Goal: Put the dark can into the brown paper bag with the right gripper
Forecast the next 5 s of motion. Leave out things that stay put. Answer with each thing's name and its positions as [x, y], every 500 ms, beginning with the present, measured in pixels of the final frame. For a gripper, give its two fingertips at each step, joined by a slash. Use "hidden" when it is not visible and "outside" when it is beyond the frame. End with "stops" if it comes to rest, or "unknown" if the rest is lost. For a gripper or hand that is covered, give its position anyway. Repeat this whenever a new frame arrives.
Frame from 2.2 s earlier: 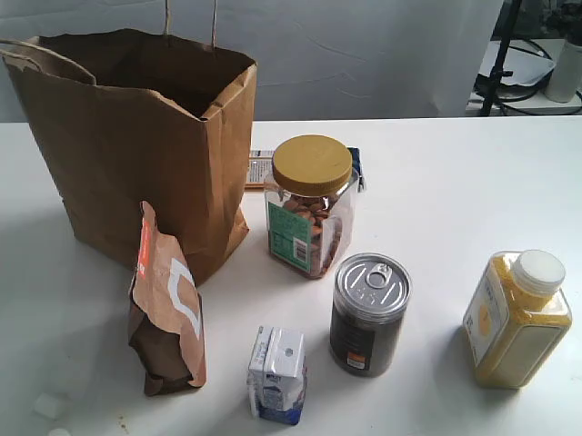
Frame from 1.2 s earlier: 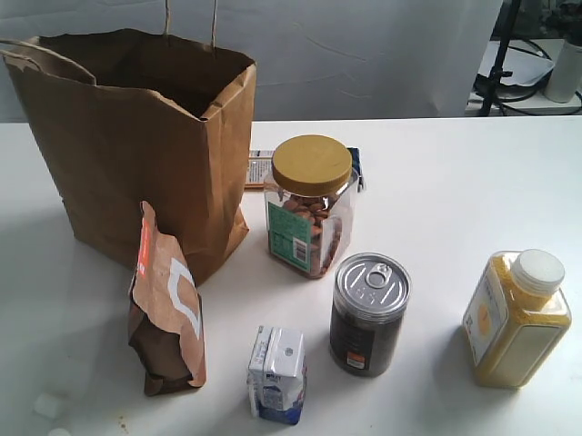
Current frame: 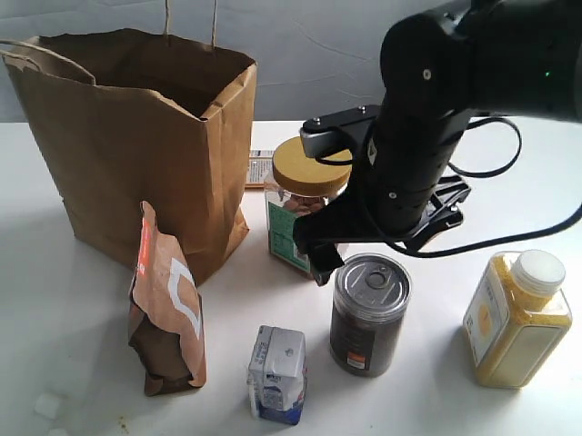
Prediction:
dark can with silver lid: [369, 314] [369, 314] [369, 223] [326, 91] [255, 15] [198, 10] [192, 48] [184, 89] hidden hidden hidden
robot's right gripper: [318, 278]/[403, 249] [332, 304]/[393, 285] [333, 251]/[399, 233] outside outside outside outside [118, 21]/[199, 17] outside outside [325, 109]/[325, 109]

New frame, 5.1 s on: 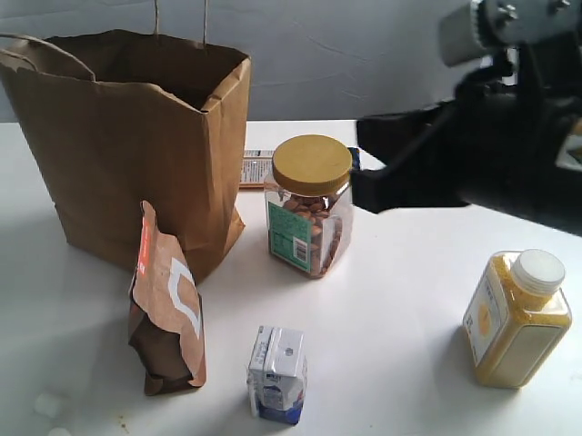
robot's right gripper: [365, 129]/[365, 129] [532, 221]/[532, 221] outside outside outside stops

